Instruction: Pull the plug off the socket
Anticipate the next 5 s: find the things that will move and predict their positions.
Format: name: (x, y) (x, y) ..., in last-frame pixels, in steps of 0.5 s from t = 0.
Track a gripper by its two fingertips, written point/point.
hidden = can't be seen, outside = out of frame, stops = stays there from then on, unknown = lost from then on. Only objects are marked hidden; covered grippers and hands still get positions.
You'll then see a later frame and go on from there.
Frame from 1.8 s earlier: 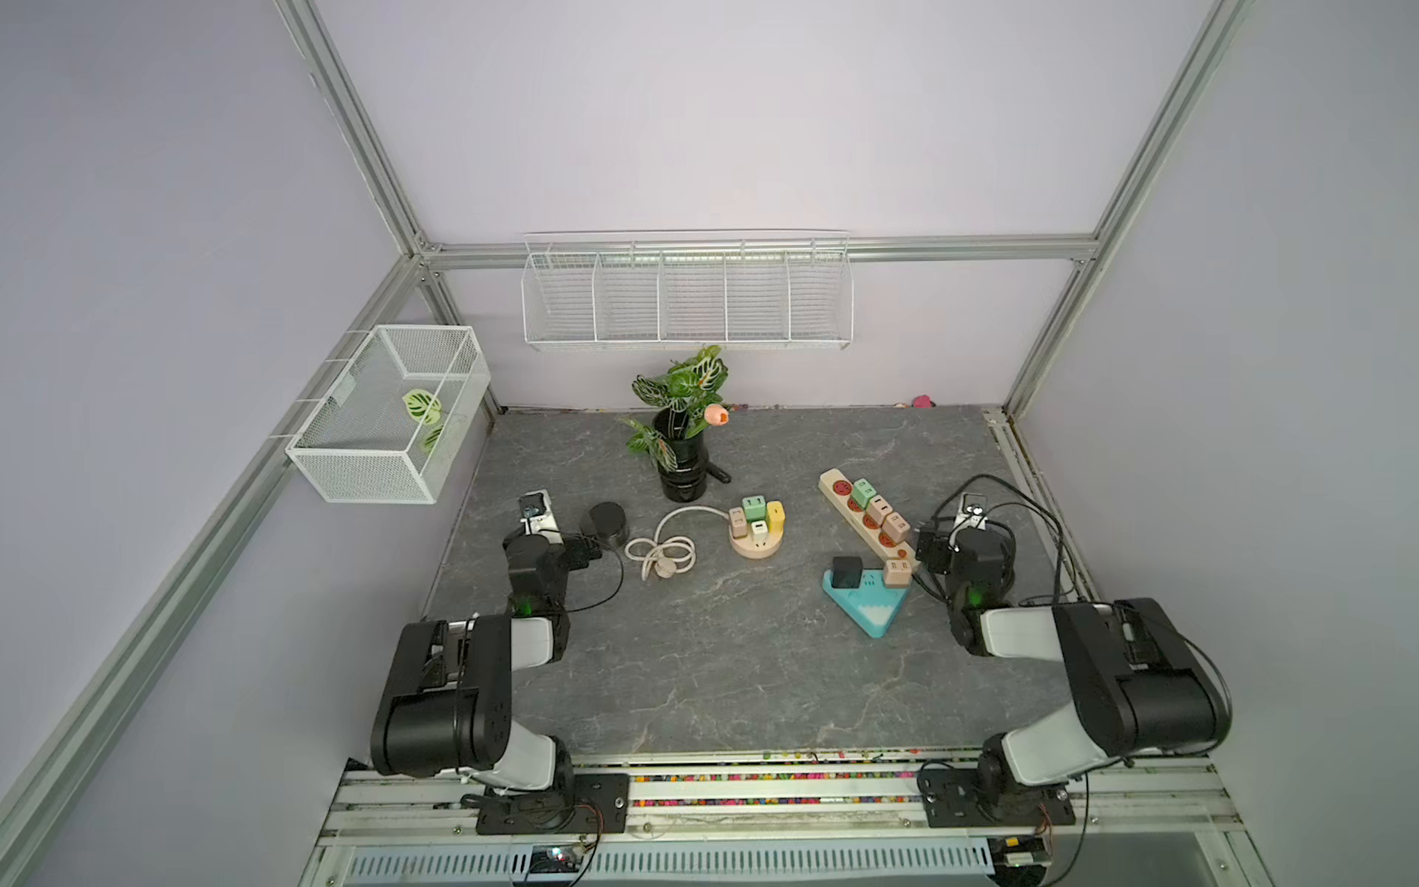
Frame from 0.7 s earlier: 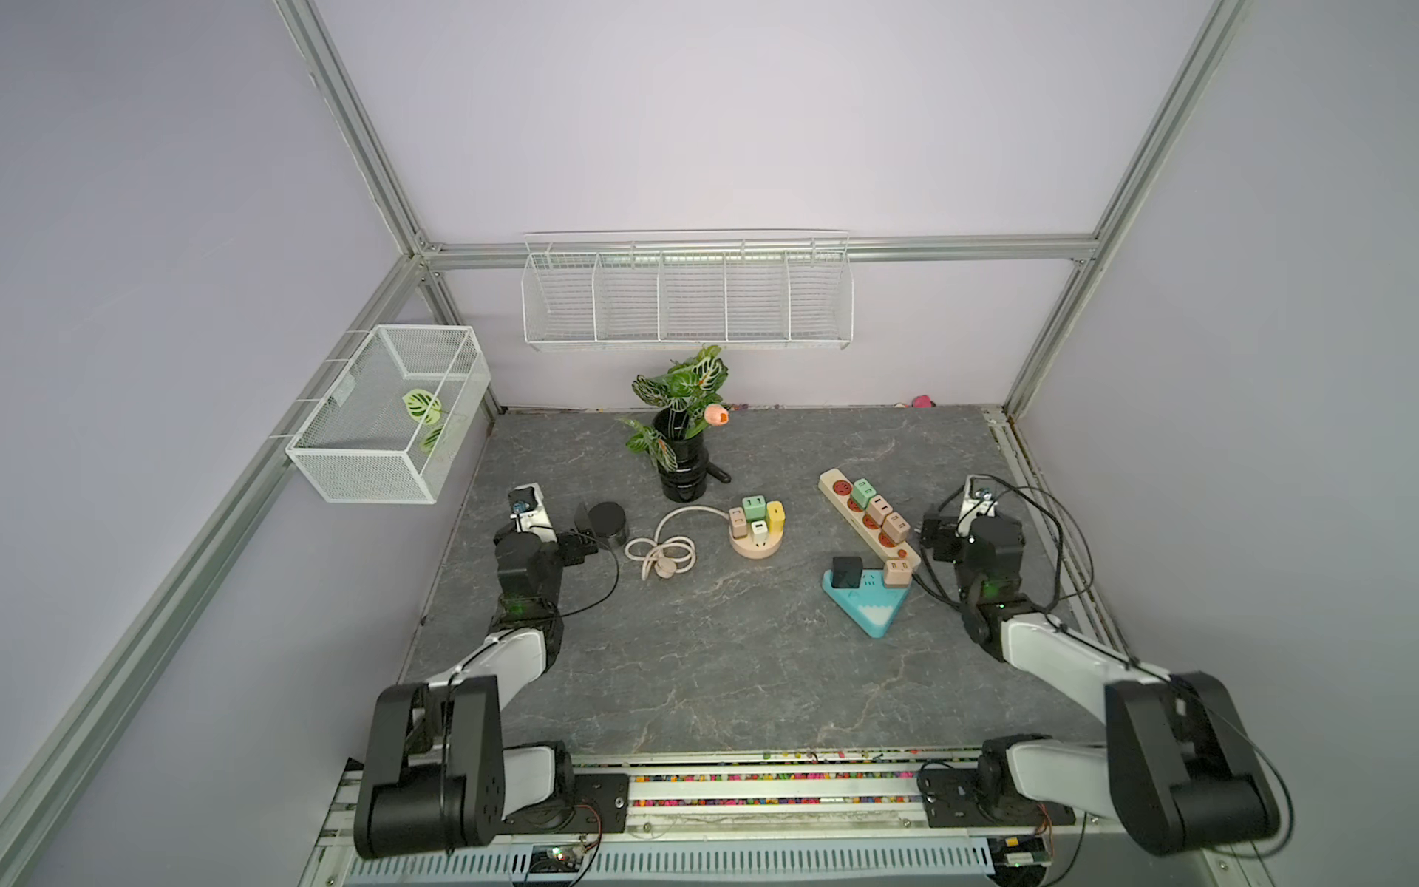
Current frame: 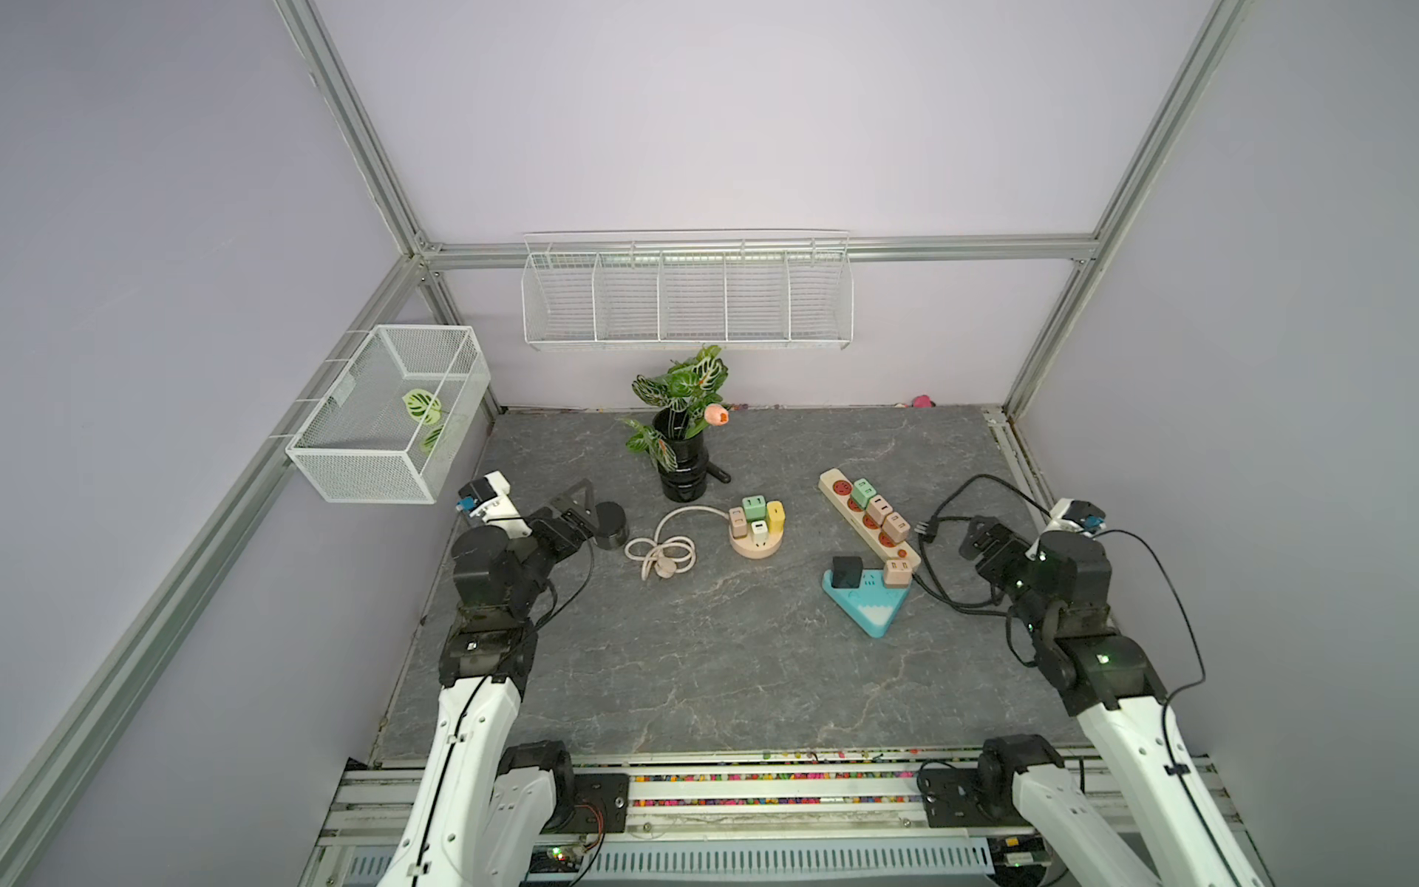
teal triangular power socket: (867, 599) (867, 599) (867, 599) (865, 599) (850, 591) (795, 611) (741, 638) (749, 641) stops
black plug adapter: (847, 572) (847, 572) (847, 572) (843, 570) (818, 566) (758, 592) (702, 629) (718, 630) (723, 630) (723, 637) (718, 642)
pink plug adapter: (898, 572) (898, 572) (898, 572) (896, 570) (872, 563) (809, 581) (748, 606) (765, 603) (767, 603) (763, 605) (754, 604)
robot's left gripper: (549, 510)/(587, 483) (660, 541)/(697, 535) (682, 573)/(724, 578) (671, 568)/(717, 573) (667, 568)/(713, 572) (665, 568)/(711, 572) (678, 569)/(723, 579) (683, 590)/(716, 597) (696, 601)/(729, 613) (716, 619)/(739, 633) (720, 630)/(734, 639)
robot's right gripper: (974, 519)/(1025, 554) (893, 579)/(928, 604) (883, 597)/(905, 622) (867, 595)/(882, 616) (857, 593)/(867, 606) (812, 601)/(823, 610) (748, 649)/(758, 654) (765, 646)/(778, 651) (769, 640)/(788, 647) (765, 645)/(783, 655) (754, 643)/(766, 651)

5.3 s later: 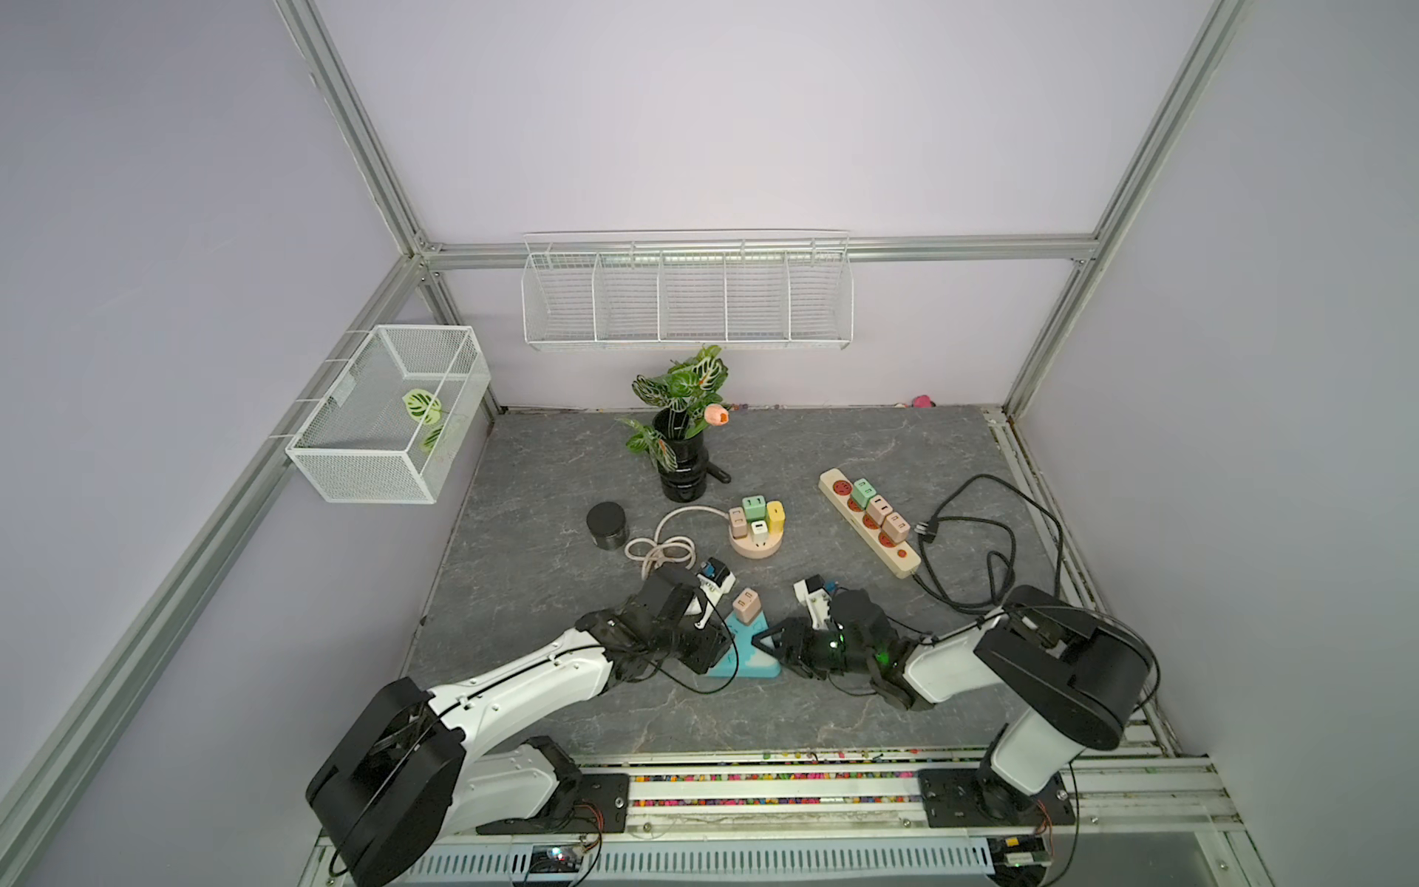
black plug adapter: (712, 643) (708, 644) (712, 641) (696, 607) (674, 596) (631, 593) (590, 613) (596, 634) (602, 656) stops
pink plug adapter: (747, 603) (742, 604) (745, 601) (754, 595) (758, 592) (763, 594) (773, 601) (776, 601) (765, 605) (745, 613) (732, 619)
robot's left gripper: (718, 630)/(731, 639) (709, 635)/(724, 641) (714, 635)/(729, 644) (712, 590)/(727, 596) (684, 585)/(701, 587) (618, 585)/(633, 578) (578, 610)/(587, 596) (576, 617)/(590, 594) (563, 613)/(581, 586) (658, 572)/(680, 568) (707, 610)/(736, 612)
robot's right gripper: (753, 641)/(764, 650) (751, 640)/(760, 646) (755, 638)/(765, 645) (770, 627)/(782, 635) (770, 627)/(783, 633) (772, 629)/(786, 636) (779, 636)/(798, 644) (781, 637)/(800, 644) (781, 637)/(800, 643) (760, 640)/(776, 643) (749, 642)/(765, 645)

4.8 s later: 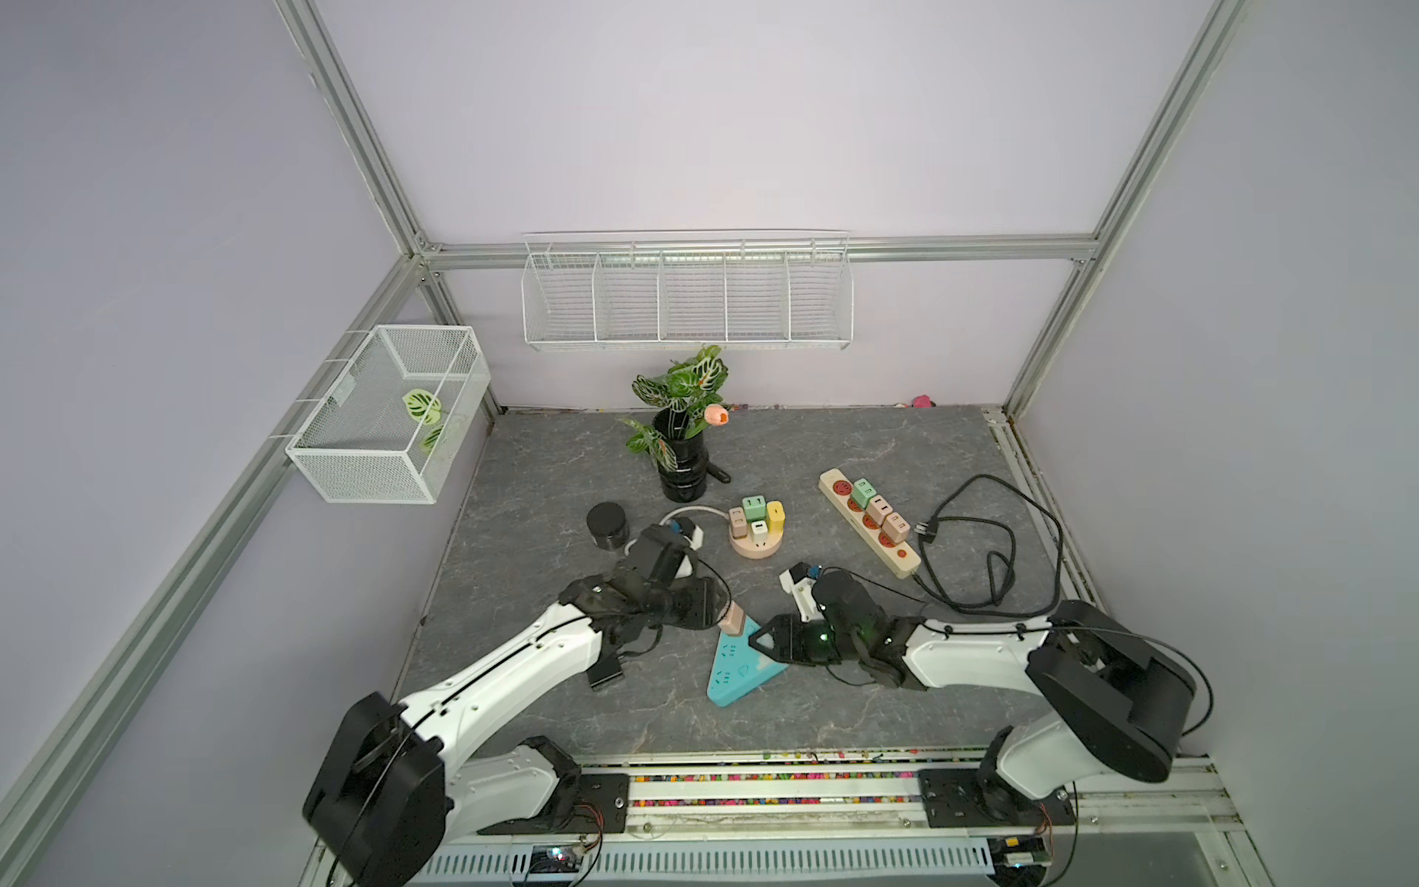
pink plug adapter: (732, 619) (732, 619) (730, 619) (730, 619) (726, 613) (721, 606) hidden hidden hidden hidden (579, 597)
robot's left gripper: (697, 597)/(725, 598) (714, 613)/(738, 614) (723, 615)/(738, 614) (721, 614)/(736, 613) (714, 608)/(730, 608) (708, 605)/(723, 604) (707, 583)/(722, 582) (658, 560)/(674, 556) (576, 572)/(586, 560) (569, 577)/(576, 563) (557, 602)/(573, 574)
robot's right gripper: (750, 642)/(766, 645) (748, 643)/(764, 645) (746, 643)/(761, 645) (746, 642)/(761, 645) (743, 636)/(758, 638) (740, 632)/(754, 634) (749, 629)/(763, 634) (745, 628)/(759, 633) (776, 619)/(805, 627) (805, 617)/(846, 622) (818, 615)/(860, 617)

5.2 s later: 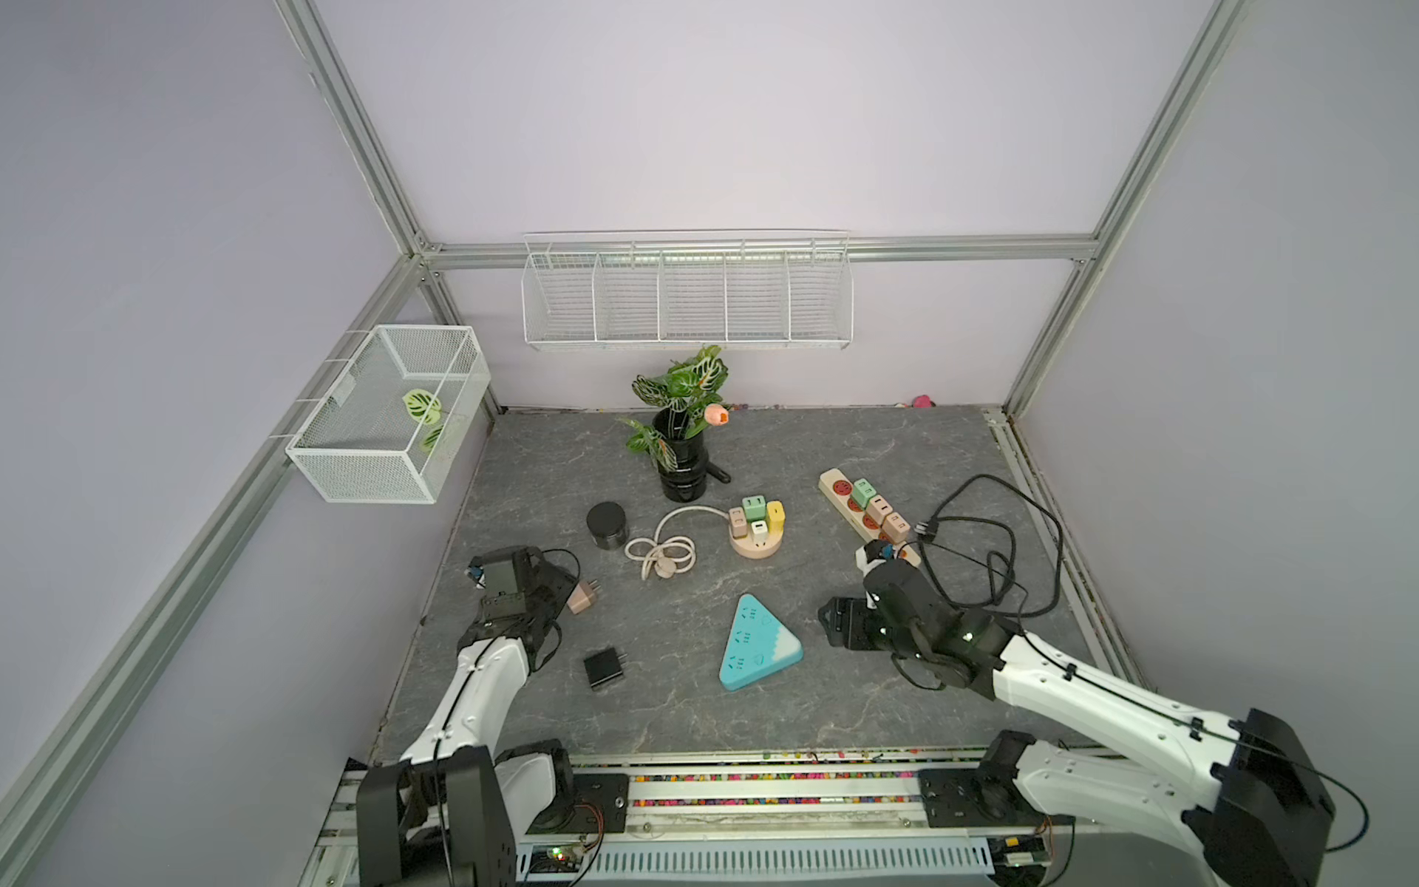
round peach power socket: (756, 537) (756, 537) (756, 537) (756, 537) (756, 537) (769, 553) (783, 570) (781, 564) (784, 561) (773, 566) (766, 571)
dusty pink plug adapter: (738, 523) (738, 523) (738, 523) (738, 523) (738, 523) (752, 540) (765, 557) (765, 553) (768, 550) (757, 556) (751, 562)
green plug adapter: (754, 508) (754, 508) (754, 508) (754, 508) (754, 508) (767, 524) (780, 541) (779, 536) (782, 531) (770, 537) (764, 542)
small white plug adapter: (758, 530) (758, 530) (758, 530) (758, 530) (758, 530) (773, 547) (787, 563) (787, 558) (790, 555) (779, 559) (773, 564)
robot's left gripper: (547, 601)/(565, 571) (609, 568)/(631, 554) (690, 575)/(713, 581) (675, 566)/(702, 578) (684, 572)/(709, 588) (689, 575)/(710, 589) (719, 558)/(736, 567) (756, 546)/(773, 570) (759, 542)/(774, 569) (747, 549)/(766, 576) (749, 554)/(762, 572)
robot's right gripper: (820, 613)/(861, 614) (806, 568)/(842, 566) (771, 515)/(801, 513) (761, 512)/(788, 509) (766, 514)/(787, 511) (782, 527)/(797, 524) (795, 549)/(812, 545) (792, 544)/(806, 541) (795, 539)/(809, 535) (775, 548)/(788, 542) (774, 550)/(788, 543)

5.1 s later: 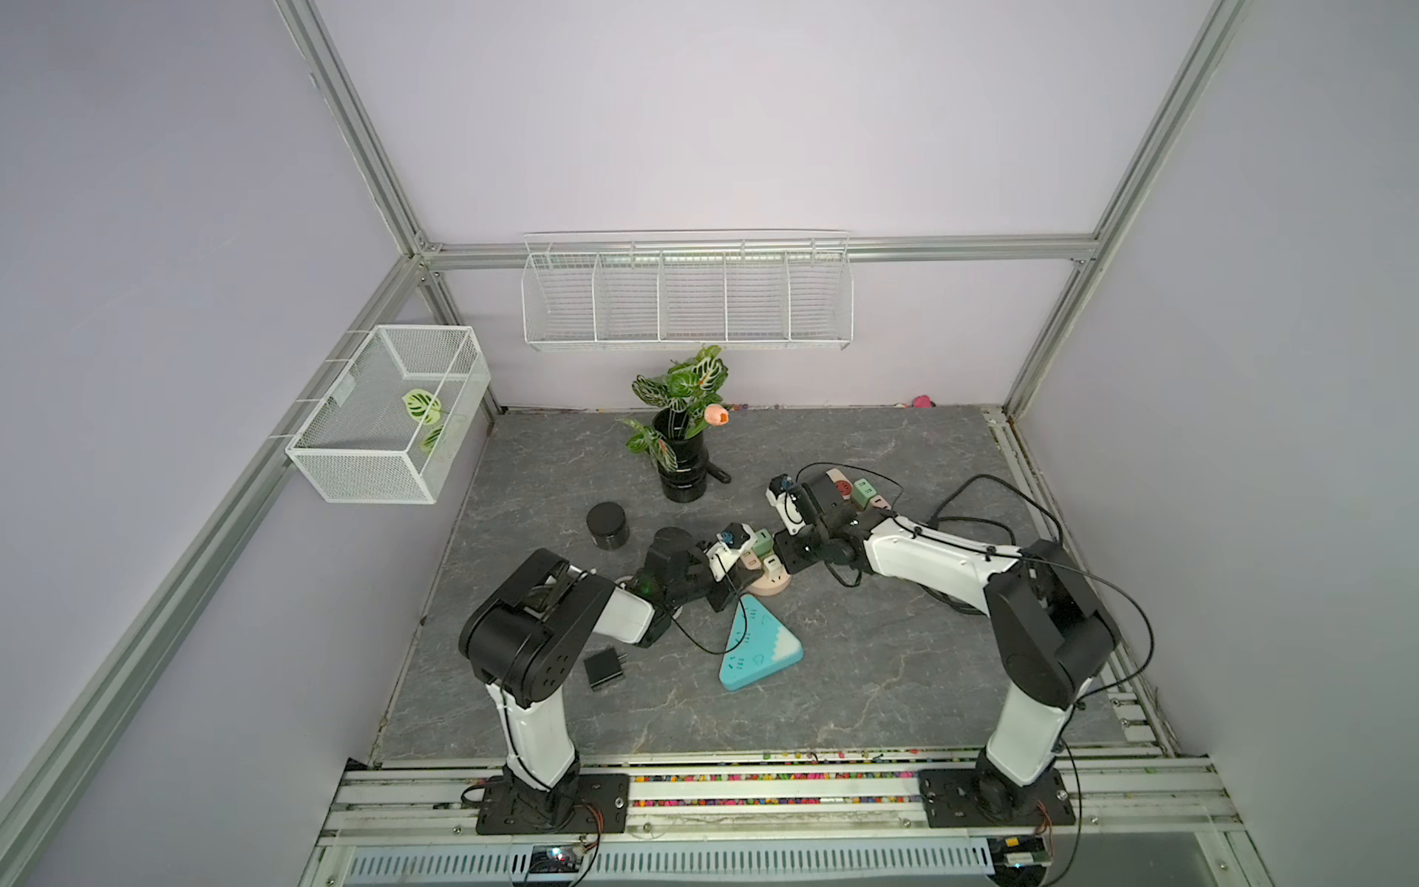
round peach power socket: (765, 572) (777, 565) (785, 560) (789, 559) (791, 554) (790, 547) (791, 546) (786, 550) (778, 554) stops
dusty pink plug adapter: (749, 563) (760, 554) (767, 549) (772, 547) (774, 542) (774, 537) (776, 537) (770, 541) (761, 545) (751, 543) (749, 542)
green plug adapter: (763, 543) (772, 536) (781, 531) (785, 529) (785, 524) (783, 518) (782, 517) (777, 521) (770, 526) stops
small white plug adapter: (772, 565) (782, 558) (789, 552) (794, 549) (795, 544) (794, 538) (796, 534) (792, 539) (783, 544) stops
robot's left gripper: (749, 555)/(762, 573) (756, 551)/(770, 568) (765, 544)/(779, 561) (770, 543)/(783, 559) (773, 542)/(787, 559) (770, 535)/(784, 550) (771, 534)/(785, 549) (767, 537)/(781, 552) (753, 542)/(766, 557) stops
robot's right gripper: (774, 550)/(788, 544) (782, 544)/(796, 538) (793, 534)/(807, 531) (798, 534)/(812, 530) (802, 533)/(816, 527) (783, 524)/(797, 520) (824, 555)/(839, 553) (807, 610)/(831, 610) (807, 558)/(833, 565) (786, 544)/(806, 559) (782, 538)/(794, 551)

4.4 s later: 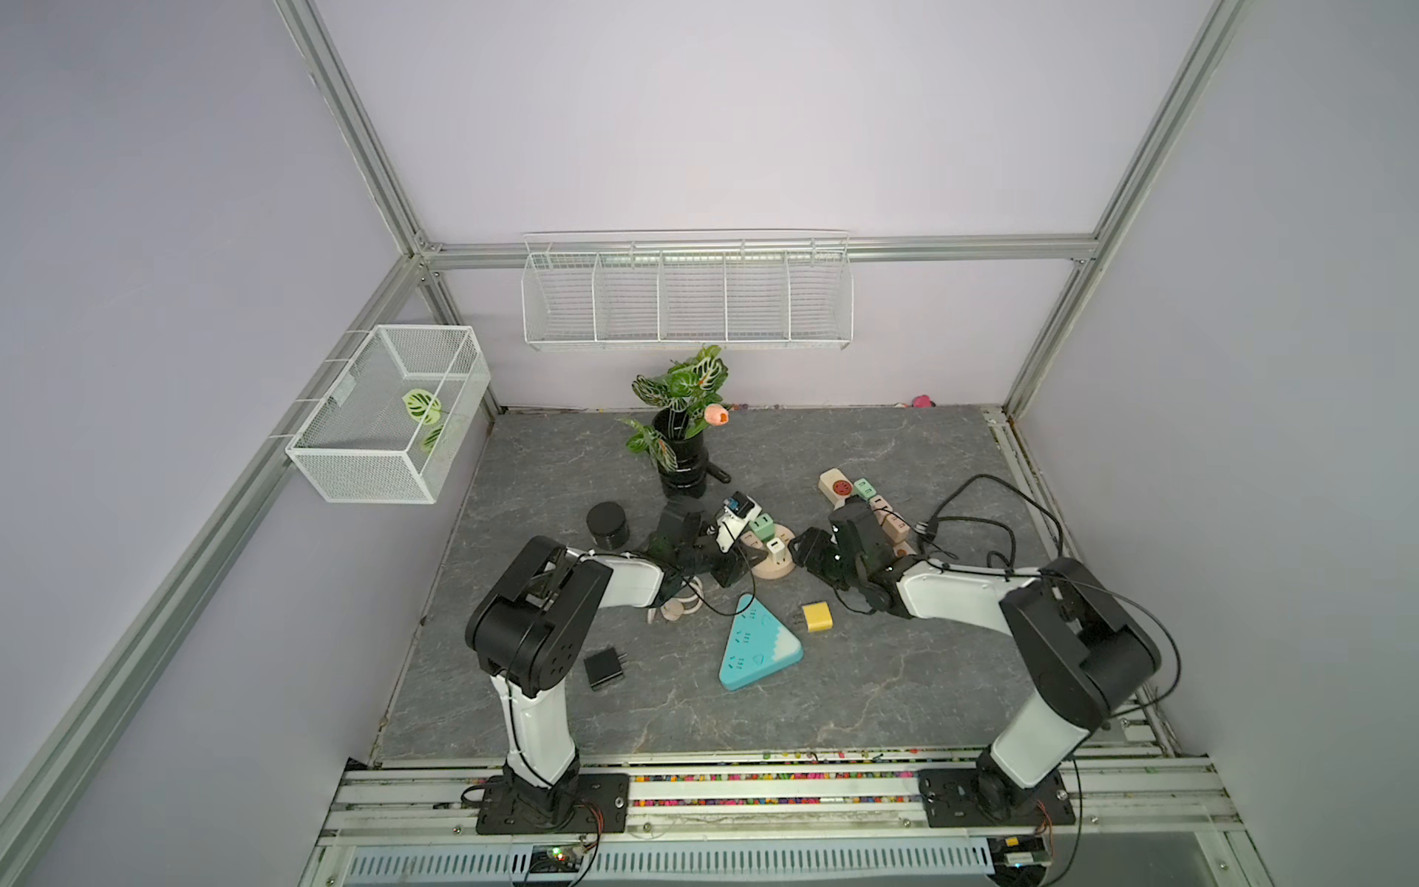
coiled white power cord: (674, 597) (674, 597) (674, 597) (673, 600) (672, 604) (672, 605) (671, 608) (670, 613) stops
robot's right gripper: (789, 544)/(810, 557) (782, 537)/(796, 552) (785, 536)/(793, 547) (783, 537)/(791, 547) (785, 542)/(792, 552) (776, 535)/(784, 549) (778, 538)/(783, 547) (780, 544)/(786, 553) stops

